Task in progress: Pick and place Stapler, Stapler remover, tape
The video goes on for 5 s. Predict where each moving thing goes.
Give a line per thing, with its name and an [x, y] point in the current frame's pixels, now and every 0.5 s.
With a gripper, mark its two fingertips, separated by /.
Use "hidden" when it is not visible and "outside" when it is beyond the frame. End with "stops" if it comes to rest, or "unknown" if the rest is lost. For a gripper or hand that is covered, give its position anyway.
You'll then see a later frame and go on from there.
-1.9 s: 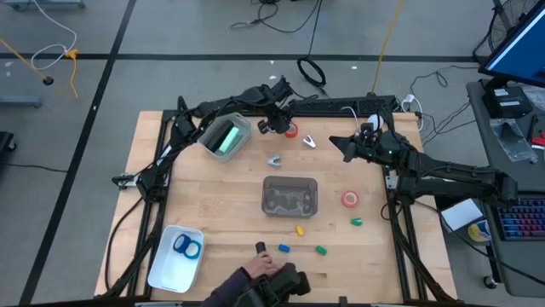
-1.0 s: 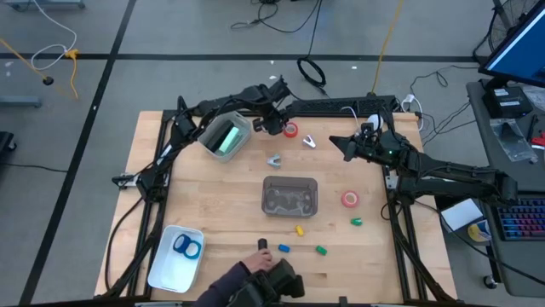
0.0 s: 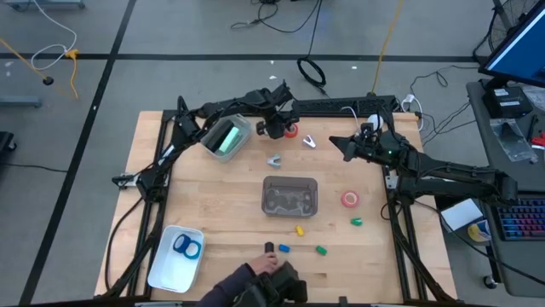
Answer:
red tape roll: [290, 130] [290, 129] [290, 127] [293, 115] [278, 90] [239, 102] [206, 167] [173, 232] [168, 262] [169, 269] [168, 268]
robot's left gripper: [290, 132]/[282, 134] [289, 130]/[282, 134] [289, 129]/[282, 133] [289, 122]/[287, 123] [283, 84]/[282, 86] [233, 88]/[235, 89] [213, 149]/[214, 149] [180, 229]/[182, 229] [178, 259]/[180, 259] [177, 268]/[179, 269] [175, 267]/[176, 267]

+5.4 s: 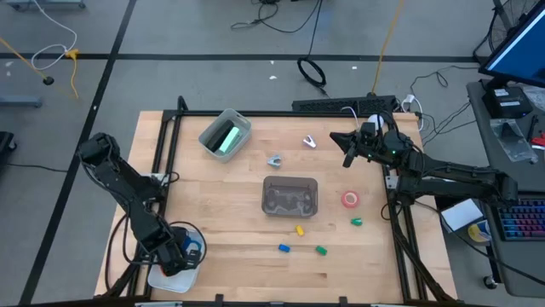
red tape roll: [169, 267] hidden hidden hidden hidden hidden [183, 273] stops
robot's left gripper: [174, 266]/[177, 267] [173, 266]/[178, 267] [174, 266]/[178, 267] [175, 265]/[179, 267] [175, 266]/[180, 268] [172, 269]/[184, 273] [188, 278]/[200, 280] [220, 236]/[224, 238] [226, 189]/[231, 197] [228, 170]/[236, 179] [228, 171]/[236, 180]
robot's right gripper: [330, 134]/[330, 134] [330, 134]/[330, 134] [330, 134]/[330, 134] [330, 134]/[330, 134] [330, 134]/[330, 134] [330, 134]/[330, 134] [326, 151]/[326, 151] [332, 187]/[332, 187] [352, 203]/[352, 203] [353, 206]/[354, 203] [354, 212]/[354, 200]

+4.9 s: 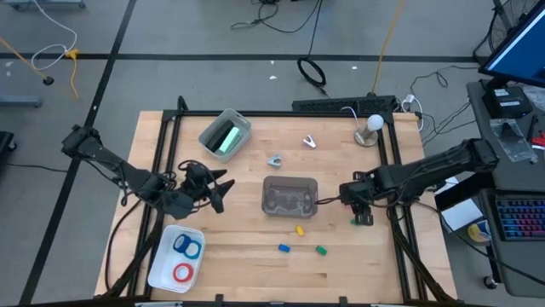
pink tape roll: hidden hidden hidden [330, 197] [306, 186] [282, 176] [271, 169] [264, 166] [263, 166] [255, 172] [220, 211]
robot's left gripper: [228, 171]/[236, 180] [228, 171]/[236, 180] [228, 171]/[236, 180] [237, 182]/[242, 190] [257, 177]/[260, 185] [267, 171]/[268, 178] [267, 169]/[268, 175] [269, 165]/[270, 171] [270, 162]/[271, 163] [263, 172]/[264, 173] [236, 213]/[238, 213]
robot's right gripper: [354, 210]/[354, 200] [350, 213]/[350, 202] [349, 207]/[350, 203] [329, 205]/[329, 204] [297, 182]/[296, 180] [281, 184]/[281, 182] [270, 176]/[270, 174] [262, 176]/[261, 174] [263, 180]/[262, 175] [278, 198]/[277, 187] [288, 190]/[286, 178]

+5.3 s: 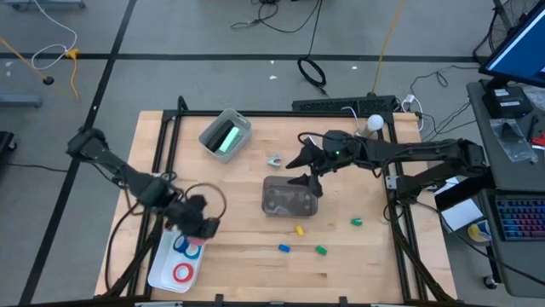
pink tape roll: [196, 238] [174, 269] hidden hidden hidden hidden [174, 262] stops
robot's left gripper: [206, 238]/[208, 238] [179, 271]/[182, 271] [179, 265]/[181, 265] [180, 264]/[183, 265] [174, 263]/[187, 267] [181, 254]/[194, 257] [216, 207]/[224, 210] [229, 176]/[238, 184] [229, 163]/[239, 172] stops
robot's right gripper: [287, 181]/[286, 168] [287, 180]/[286, 167] [287, 180]/[286, 167] [287, 180]/[286, 167] [287, 180]/[286, 167] [300, 186]/[300, 174] [343, 198]/[347, 187] [364, 216]/[366, 204] [364, 220]/[366, 210] [359, 222]/[361, 212] [355, 223]/[356, 212]

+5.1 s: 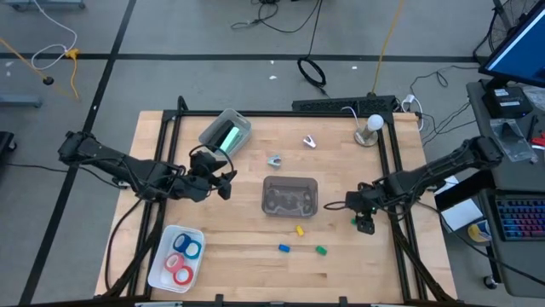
small green cap: [356, 222] [356, 222] hidden hidden [331, 200] [306, 176] [298, 174] [289, 172] [283, 170] stops
robot's left gripper: [229, 162]/[239, 171] [228, 162]/[239, 171] [228, 159]/[238, 168] [228, 158]/[238, 167] [238, 161]/[246, 170] [268, 164]/[271, 177] [283, 165]/[285, 179] [285, 165]/[286, 178] [285, 162]/[286, 173] [285, 163]/[286, 169] [286, 161]/[286, 167]
robot's right gripper: [354, 223]/[355, 211] [356, 226]/[356, 213] [358, 226]/[358, 214] [359, 220]/[359, 217] [333, 205]/[333, 202] [300, 171]/[300, 168] [287, 176]/[287, 173] [282, 176]/[282, 174] stops

